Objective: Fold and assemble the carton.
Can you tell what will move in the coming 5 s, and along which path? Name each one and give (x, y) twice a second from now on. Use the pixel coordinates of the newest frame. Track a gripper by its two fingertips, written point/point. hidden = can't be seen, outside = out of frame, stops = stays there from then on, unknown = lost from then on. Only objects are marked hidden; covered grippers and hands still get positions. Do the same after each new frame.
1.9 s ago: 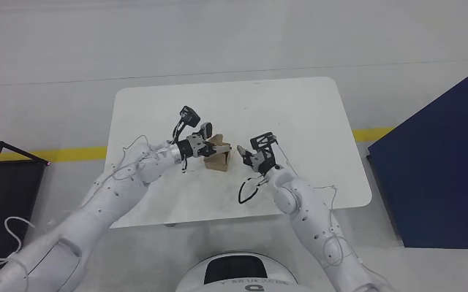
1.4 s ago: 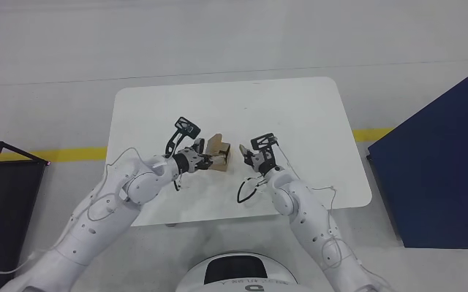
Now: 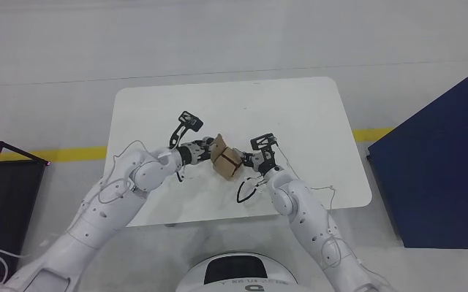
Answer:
small brown cardboard carton: (226, 158) (222, 158) (222, 153) (215, 151) (214, 151) stops
left gripper: (214, 140)/(217, 145) (208, 140)/(211, 145) (208, 137)/(211, 142) (196, 132)/(213, 142) (179, 127)/(205, 144) (192, 126)/(201, 135) (195, 126)/(201, 130) (195, 120)/(209, 132) (187, 112)/(212, 132) (167, 113)/(195, 127) (177, 120)/(203, 136)
right gripper: (233, 149)/(261, 141) (233, 149)/(261, 141) (233, 149)/(261, 141) (233, 149)/(261, 141) (233, 149)/(261, 141) (233, 149)/(261, 141) (233, 149)/(261, 141) (234, 150)/(262, 140) (234, 151)/(262, 140) (229, 153)/(254, 142) (225, 153)/(250, 141)

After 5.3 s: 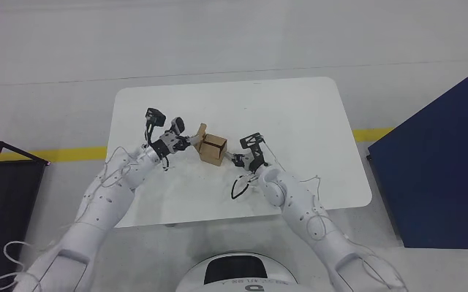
left gripper: (179, 119)/(202, 137) (177, 122)/(202, 137) (181, 124)/(206, 141) (184, 124)/(209, 142) (185, 124)/(208, 139) (187, 123)/(208, 137) (190, 122)/(211, 138) (192, 121)/(214, 139) (195, 122)/(216, 139) (197, 123)/(217, 140) (199, 124)/(219, 141)

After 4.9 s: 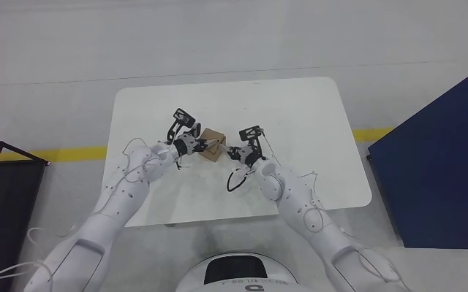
left gripper: (199, 124)/(219, 141) (198, 121)/(219, 139) (197, 119)/(220, 137) (182, 116)/(208, 134) (168, 120)/(196, 134) (153, 112)/(184, 127) (125, 104)/(162, 121) stops
right gripper: (219, 145)/(246, 134) (220, 142)/(249, 133) (222, 138)/(252, 132) (222, 142)/(251, 133) (218, 150)/(247, 135) (217, 150)/(246, 132) (217, 150)/(244, 132) (218, 141)/(231, 126) (218, 137)/(222, 124) (216, 137)/(219, 126) (216, 139)/(218, 128)

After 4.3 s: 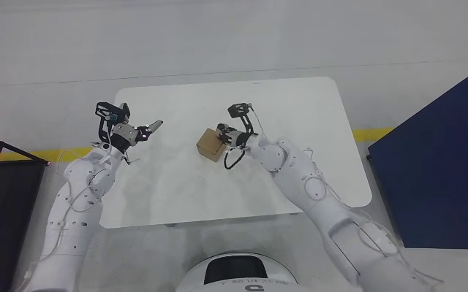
small brown cardboard carton: (212, 145) (212, 146) (213, 146) (213, 146) (213, 146) (213, 146) (217, 139) (221, 131) (224, 127) (226, 124) (228, 122)
right gripper: (216, 136)/(219, 126) (216, 138)/(218, 127) (215, 140)/(217, 129) (215, 143)/(215, 131) (215, 145)/(214, 132) (215, 146)/(212, 133) (222, 146)/(221, 133) (231, 145)/(232, 134) (232, 143)/(233, 133) (230, 141)/(231, 131) (228, 139)/(230, 130)

